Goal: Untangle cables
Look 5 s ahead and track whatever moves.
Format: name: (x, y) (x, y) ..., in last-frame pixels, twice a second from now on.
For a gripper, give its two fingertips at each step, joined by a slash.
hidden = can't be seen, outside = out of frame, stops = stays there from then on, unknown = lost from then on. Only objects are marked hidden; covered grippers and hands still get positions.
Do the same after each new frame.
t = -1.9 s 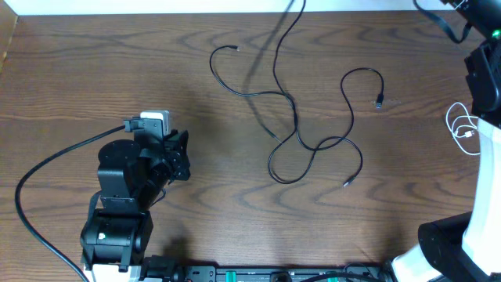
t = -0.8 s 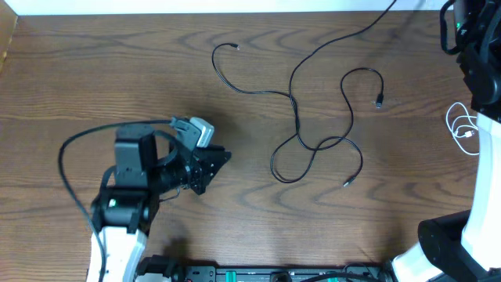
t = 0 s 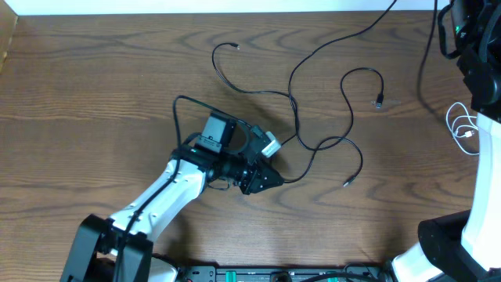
long black cable: (344, 96) (344, 96) (342, 96) (338, 95) (336, 93) (313, 98) (282, 107) (289, 126) (282, 129) (289, 129) (296, 129)
short black cable: (299, 97) (299, 97) (299, 97) (299, 97) (298, 97) (269, 113) (233, 135) (259, 143) (262, 153) (253, 155) (245, 157)
robot's left gripper: (280, 177)/(284, 182) (279, 158)/(284, 163) (272, 150)/(287, 165) (272, 152)/(286, 165) (278, 160)/(279, 161) (185, 123)/(187, 123) (137, 136)/(138, 137) (135, 136)/(137, 136) (135, 135)/(137, 135) (140, 134)/(141, 134) (151, 134)/(153, 134)
robot's right gripper: outside outside outside outside outside outside outside outside outside outside (387, 20)/(420, 13)

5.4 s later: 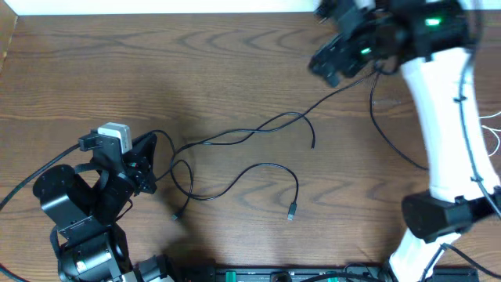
long black cable: (301, 129) (308, 133) (311, 130) (312, 129) (313, 128) (317, 125) (324, 109) (318, 109) (312, 108) (321, 110) (321, 110)
short black cable: (239, 159) (239, 159) (237, 160) (237, 160) (238, 157) (239, 149) (260, 101) (293, 70) (325, 39) (438, 27) (495, 103)
robot's right gripper: (309, 72)/(339, 41) (262, 133)/(271, 105) (232, 153)/(234, 120) (227, 156)/(230, 128) (214, 149)/(214, 149) (222, 110)/(222, 110) outside outside outside outside outside

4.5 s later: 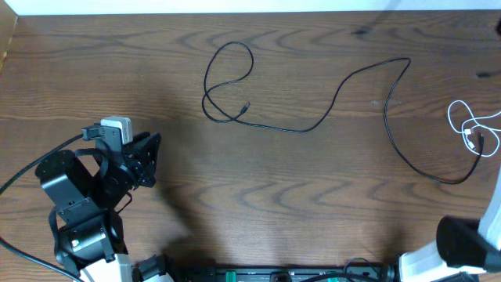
long black cable: (321, 110) (321, 110) (321, 110) (321, 110) (321, 110) (321, 110) (321, 110) (320, 110) (318, 110) (309, 108) (303, 108)
short black cable: (438, 27) (495, 103) (485, 143) (485, 158) hidden hidden hidden (485, 174) (484, 172) (478, 164) (475, 163)
robot's right gripper: outside outside outside outside (417, 37)/(455, 56) (389, 48)/(414, 78) (369, 78)/(400, 97) (359, 95)/(384, 107) (328, 93)/(357, 102) (292, 96)/(321, 99) (296, 107)/(323, 112)

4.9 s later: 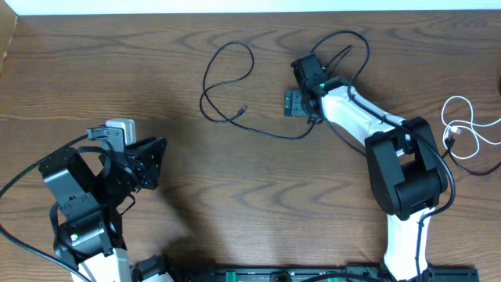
long black cable: (304, 108) (303, 108) (301, 108) (321, 90) (371, 90) (417, 99) (428, 101) (422, 99) stops
short black cable: (476, 163) (474, 163) (470, 162) (477, 146) hidden (487, 110) (481, 126) (475, 140) (476, 131) (477, 127) (477, 123)
white cable: (467, 128) (464, 128) (461, 128) (453, 123) (431, 116) (418, 113) stops
robot's right gripper: (292, 106)/(321, 109) (305, 110)/(315, 113) (307, 111)/(307, 111) (305, 84)/(305, 84) outside outside outside (469, 65)/(494, 91) (379, 64)/(405, 69) (354, 76)/(354, 76) (349, 96)/(374, 95)

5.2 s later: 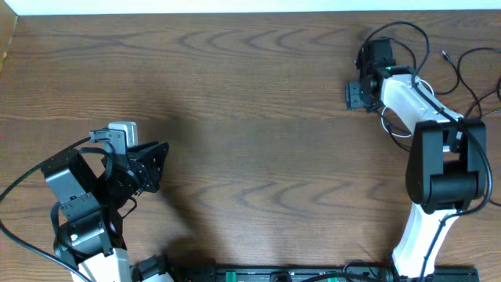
long black cable: (421, 97) (426, 97) (444, 104) (468, 133) stops
short black cable: (478, 121) (478, 121) (481, 121) hidden hidden hidden (489, 137) stops
white cable: (416, 113) (418, 114) (431, 122) (466, 140) (469, 141) (472, 142) stops
robot's left gripper: (158, 142)/(166, 144) (159, 143)/(166, 144) (159, 144)/(167, 145) (160, 144)/(167, 145) (160, 144)/(167, 145) (161, 144)/(168, 145) (154, 141)/(170, 144) (133, 128)/(160, 135) (109, 137)/(148, 147) (92, 147)/(139, 157) (95, 148)/(142, 159)
robot's right gripper: (354, 100)/(377, 98) (373, 97)/(373, 97) (412, 102)/(412, 102) (467, 121)/(467, 121) (440, 92)/(463, 116) (456, 34)/(493, 54) (491, 42)/outside (499, 74)/outside (472, 169)/outside outside outside

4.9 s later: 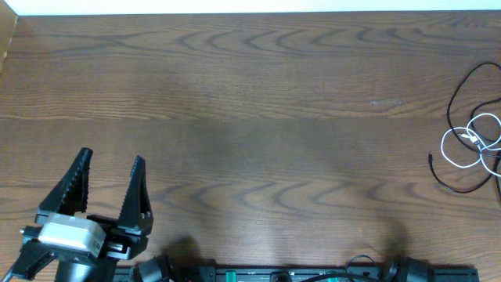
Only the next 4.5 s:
robot's left gripper: (93, 148)/(140, 158) (97, 149)/(144, 160) (96, 148)/(146, 160) (97, 149)/(147, 161) (97, 149)/(147, 161) (97, 149)/(148, 161) (101, 150)/(150, 162) stops
robot's right gripper: outside (430, 204)/outside (398, 140)/(452, 130) (391, 133)/(438, 128) (394, 138)/(434, 137) (389, 141)/(426, 140) (381, 149)/(415, 152) (372, 163)/(403, 171) stops

